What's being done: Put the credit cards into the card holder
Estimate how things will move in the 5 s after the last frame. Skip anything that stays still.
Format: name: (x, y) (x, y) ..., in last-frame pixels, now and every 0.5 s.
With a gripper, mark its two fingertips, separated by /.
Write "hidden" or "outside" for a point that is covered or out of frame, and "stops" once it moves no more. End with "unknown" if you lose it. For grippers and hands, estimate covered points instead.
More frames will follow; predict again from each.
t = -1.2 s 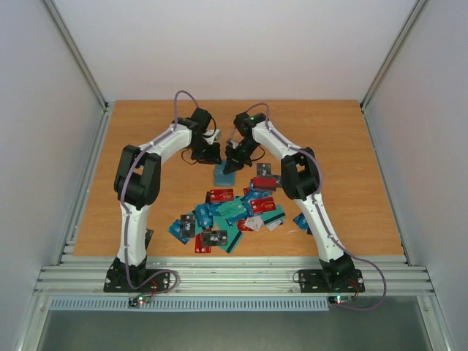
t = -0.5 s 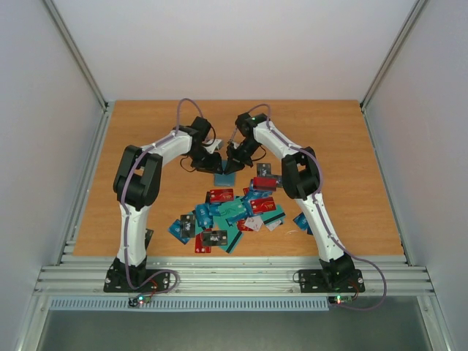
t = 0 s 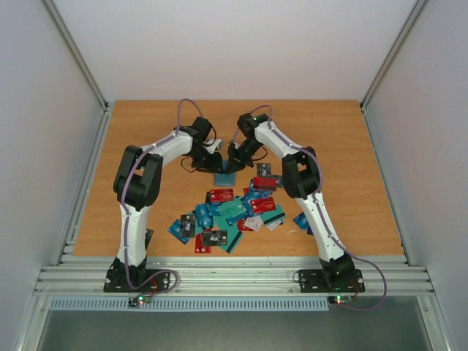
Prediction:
robot's left gripper: (216, 172)/(224, 173) (217, 172)/(223, 172) (216, 172)/(222, 172) (216, 171)/(224, 171) (212, 162)/(223, 162) (185, 132)/(209, 132) (164, 131)/(191, 134) (148, 150)/(177, 156) (149, 163)/(176, 169) (146, 166)/(173, 170) (138, 167)/(163, 167)
robot's right gripper: (226, 174)/(226, 174) (226, 174)/(226, 174) (225, 173)/(226, 174) (225, 172)/(228, 173) (227, 164)/(234, 165) (236, 132)/(257, 126) (268, 128)/(295, 119) (294, 136)/(326, 127) (293, 160)/(320, 148) (306, 173)/(333, 165) (304, 171)/(329, 164)

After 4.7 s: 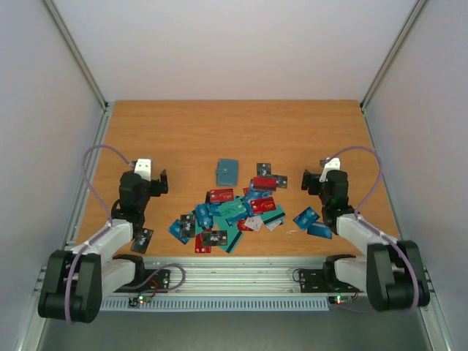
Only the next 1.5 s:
robot's left gripper: (139, 169)/(166, 172) (140, 168)/(164, 168) (141, 160)/(165, 161) (141, 160)/(165, 161)
robot's right gripper: (306, 175)/(332, 168) (306, 170)/(330, 163) (305, 165)/(330, 157) (305, 165)/(330, 157)

